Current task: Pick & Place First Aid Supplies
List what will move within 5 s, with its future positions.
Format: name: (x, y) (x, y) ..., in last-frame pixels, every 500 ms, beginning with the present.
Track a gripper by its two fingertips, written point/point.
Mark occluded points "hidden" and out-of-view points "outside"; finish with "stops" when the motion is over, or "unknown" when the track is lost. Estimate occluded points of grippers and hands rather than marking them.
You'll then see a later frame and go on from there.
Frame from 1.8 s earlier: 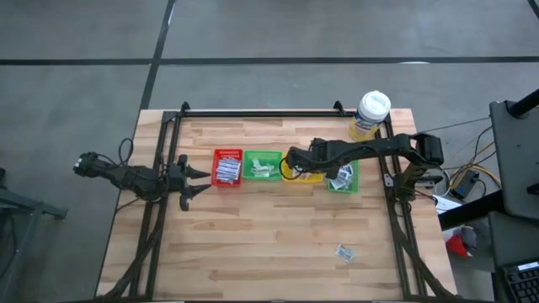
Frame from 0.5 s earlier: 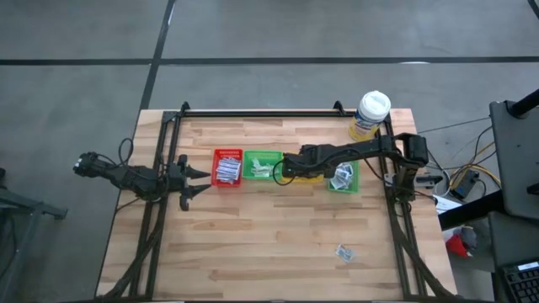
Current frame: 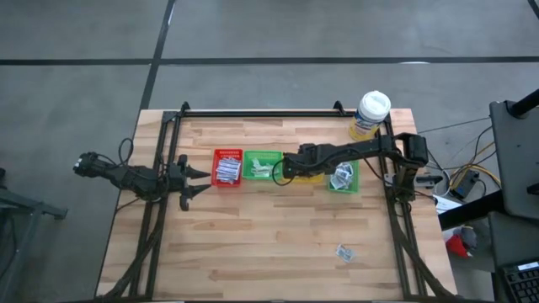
robot's right gripper: (303, 170)/(303, 170) (304, 170)/(304, 170) (303, 170)/(304, 170) (300, 169)/(306, 168) (292, 164)/(299, 162) (288, 160)/(293, 158) (297, 164)/(303, 160) (317, 192)/(321, 187) (345, 223)/(347, 218) (347, 248)/(348, 245) (343, 257)/(343, 253)

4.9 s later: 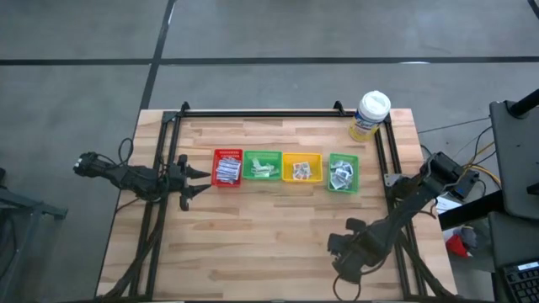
robot's right gripper: (345, 254)/(346, 250) (344, 254)/(345, 249) (341, 255)/(342, 247) (340, 255)/(341, 247) (340, 253)/(341, 248) (341, 250)/(341, 248) (341, 248)/(341, 248) (336, 248)/(336, 248) (336, 247)/(336, 247) (339, 254)/(339, 251) (336, 253)/(336, 245)

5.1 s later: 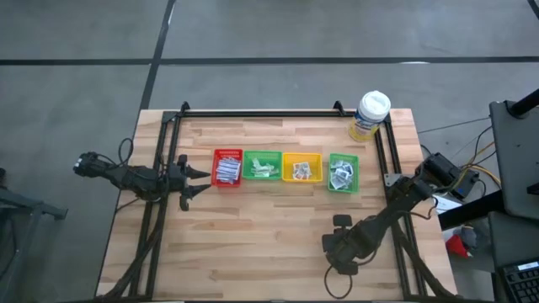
robot's right gripper: (336, 252)/(335, 244) (337, 252)/(337, 244) (336, 251)/(336, 245) (334, 249)/(334, 249) (332, 248)/(332, 248) (315, 246)/(315, 246) (291, 230)/(291, 230) (285, 200)/(285, 200) (293, 180)/(293, 180) (303, 174)/(303, 174) (302, 165)/(302, 165)

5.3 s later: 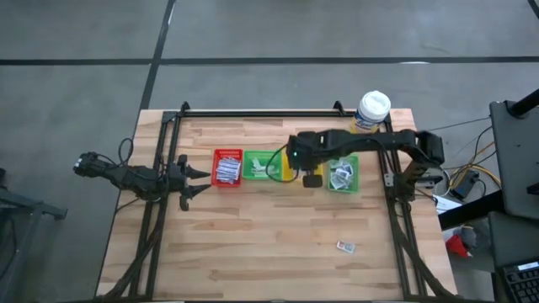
robot's right gripper: (301, 164)/(301, 164) (297, 162)/(297, 162) (298, 164)/(298, 164) (299, 168)/(299, 168) (300, 167)/(300, 167) (297, 166)/(296, 161) (310, 170)/(310, 166) (318, 189)/(318, 186) (328, 202)/(328, 199) (337, 216)/(336, 213) (349, 229)/(349, 225)

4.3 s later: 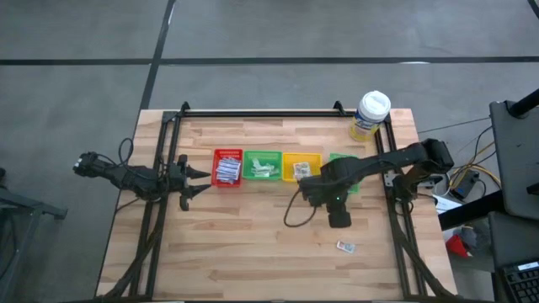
robot's right gripper: (333, 211)/(332, 207) (343, 225)/(342, 221) (358, 232)/(357, 229) (354, 240)/(354, 236) (348, 243)/(349, 237) (346, 244)/(347, 239) (344, 241)/(345, 237) (343, 237)/(344, 233) stops

